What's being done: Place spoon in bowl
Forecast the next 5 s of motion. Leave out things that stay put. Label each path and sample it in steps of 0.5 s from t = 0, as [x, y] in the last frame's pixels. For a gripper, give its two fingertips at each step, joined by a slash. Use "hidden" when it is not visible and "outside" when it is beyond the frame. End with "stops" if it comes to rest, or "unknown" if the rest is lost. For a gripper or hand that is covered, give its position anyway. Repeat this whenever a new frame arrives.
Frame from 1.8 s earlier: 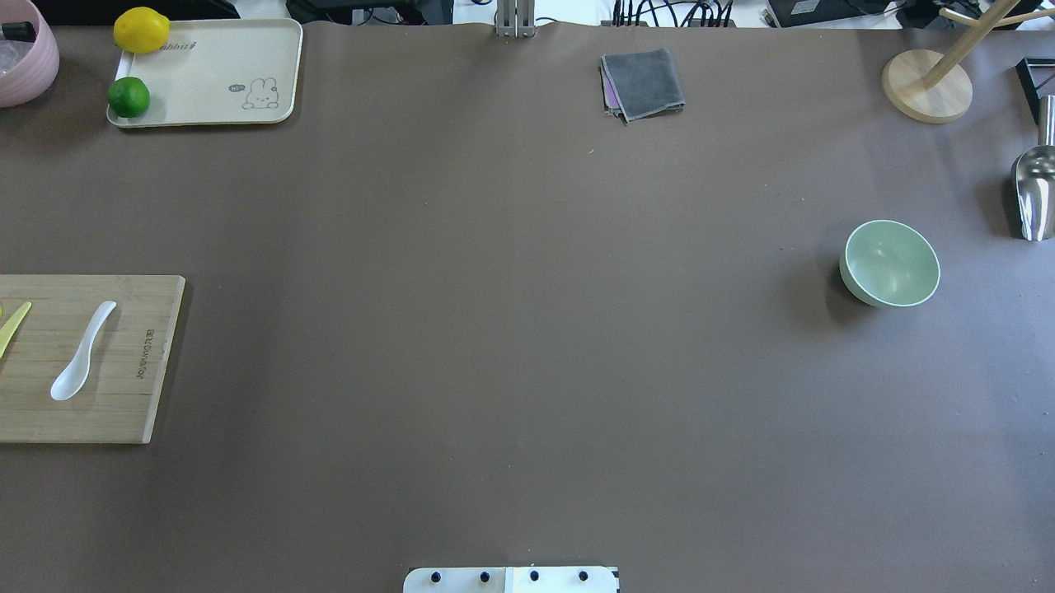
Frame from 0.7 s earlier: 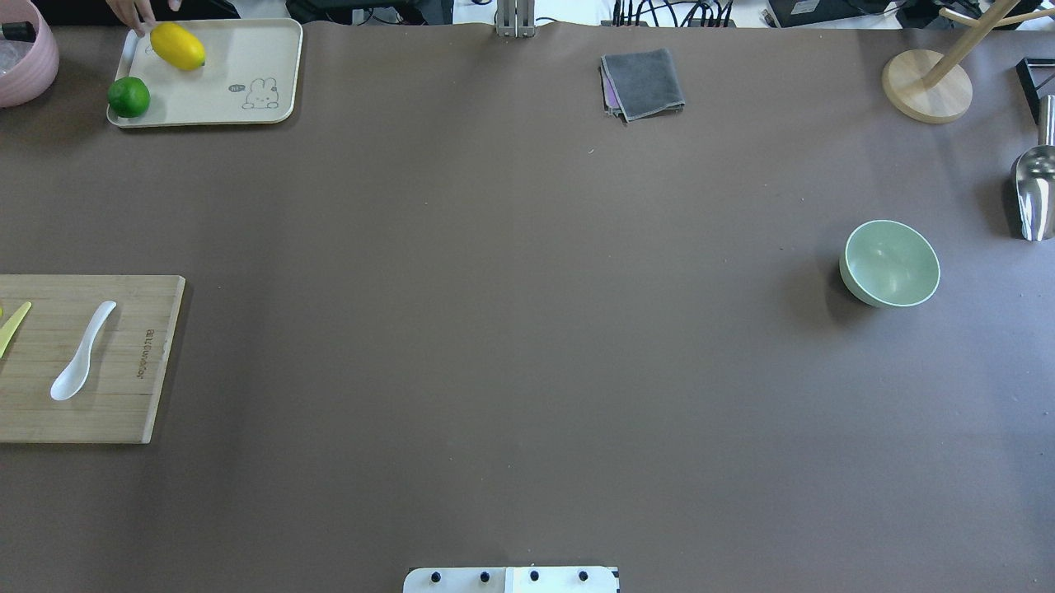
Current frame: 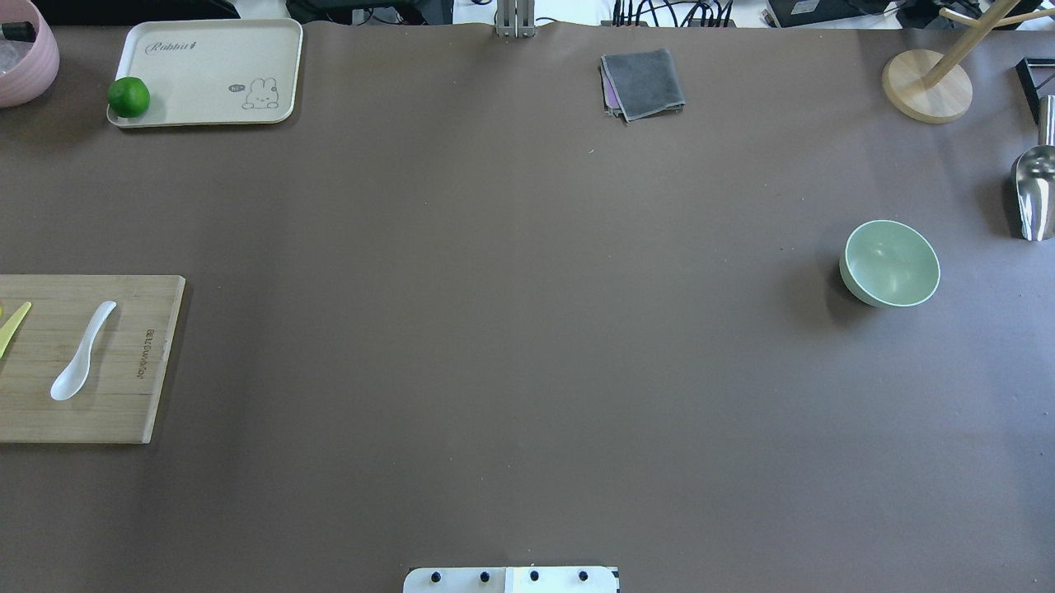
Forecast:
light green bowl: [890, 264] [890, 264] [890, 264] [890, 264] [890, 264] [890, 264] [890, 264] [890, 264] [881, 263] [810, 245] [669, 267]
robot's left gripper: outside outside outside outside outside outside/[17, 251] outside/[30, 258] outside/[26, 261] outside/[25, 262] outside/[46, 296] [43, 313]/[94, 320]
robot's right gripper: outside outside outside outside outside [1007, 282]/outside [920, 249]/[967, 243] [895, 256]/[936, 250] [904, 260]/[917, 258] [848, 245]/[850, 245] [704, 276]/[706, 276]

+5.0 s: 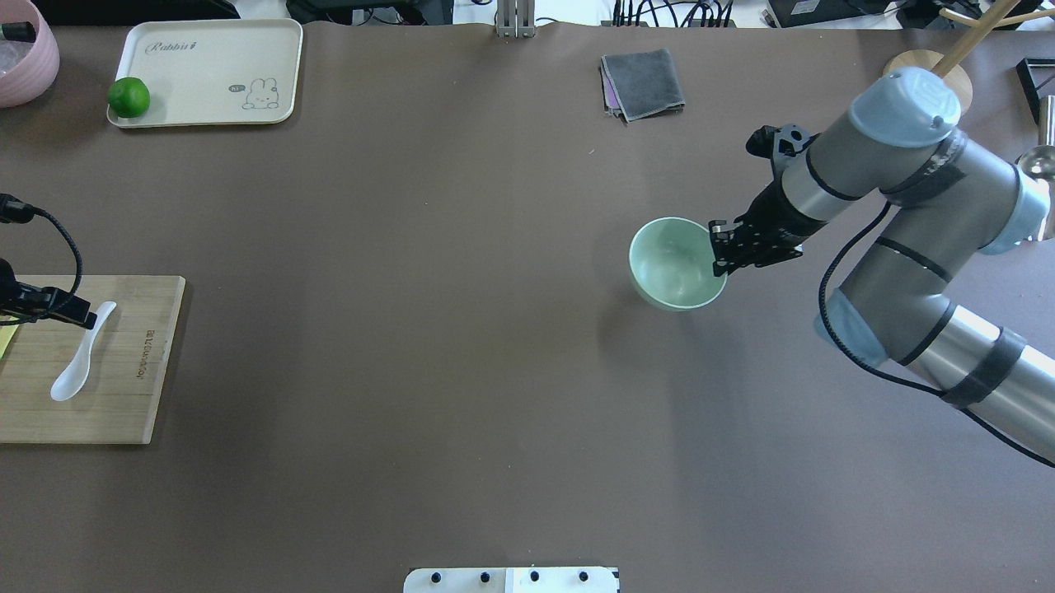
light green bowl: [678, 264] [590, 296] [557, 311] [550, 316] stops
white soup spoon: [81, 354] [81, 354] [81, 354] [82, 356] [151, 337] [228, 317] [322, 306] [449, 314] [538, 311] stops
robot's left gripper: [39, 313]/[91, 320] [69, 307]/[114, 315] [83, 314]/[118, 321] [91, 319]/[114, 324] [110, 313]/[121, 315] [192, 262]/[204, 264] [339, 268]/[351, 267] [473, 277]/[485, 275] [523, 273]/[541, 270] [421, 266]/[481, 266] [239, 226]/[302, 245]
robot's right gripper: [716, 272]/[719, 272] [626, 307]/[628, 307] [599, 323]/[601, 324] [591, 328]/[593, 328] [583, 326]/[595, 329] [587, 288]/[619, 296] [690, 237]/[747, 251] [807, 223]/[861, 229] [828, 225]/[881, 231] [850, 229]/[903, 234] [934, 218]/[986, 217]

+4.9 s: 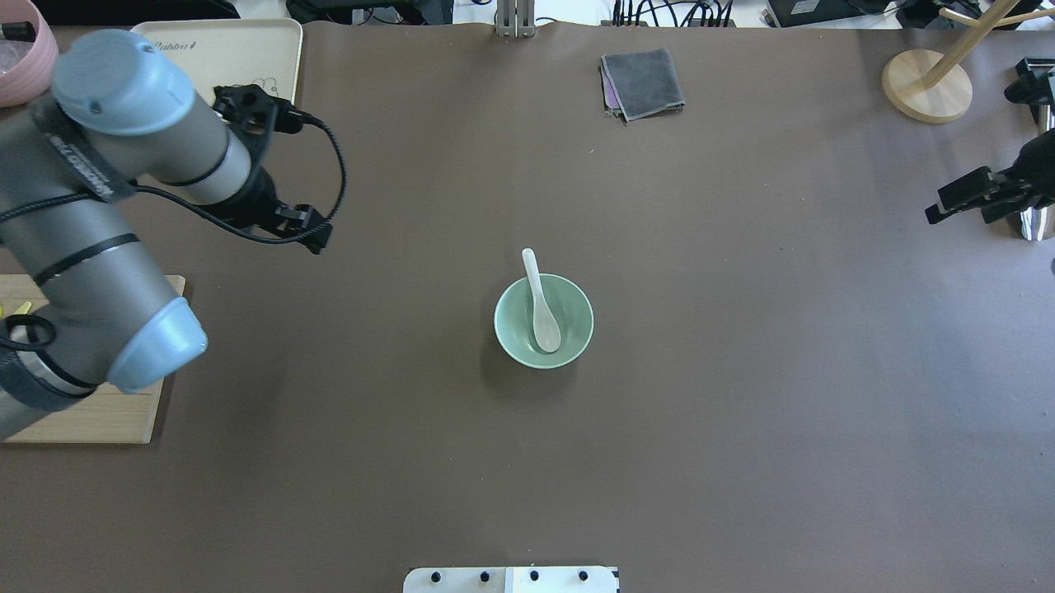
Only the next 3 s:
robot's left gripper: [259, 232]/[323, 248] [54, 191]/[114, 219] outside outside outside outside outside
robot's right gripper: [924, 219]/[976, 219] [1021, 203]/outside outside outside outside outside outside

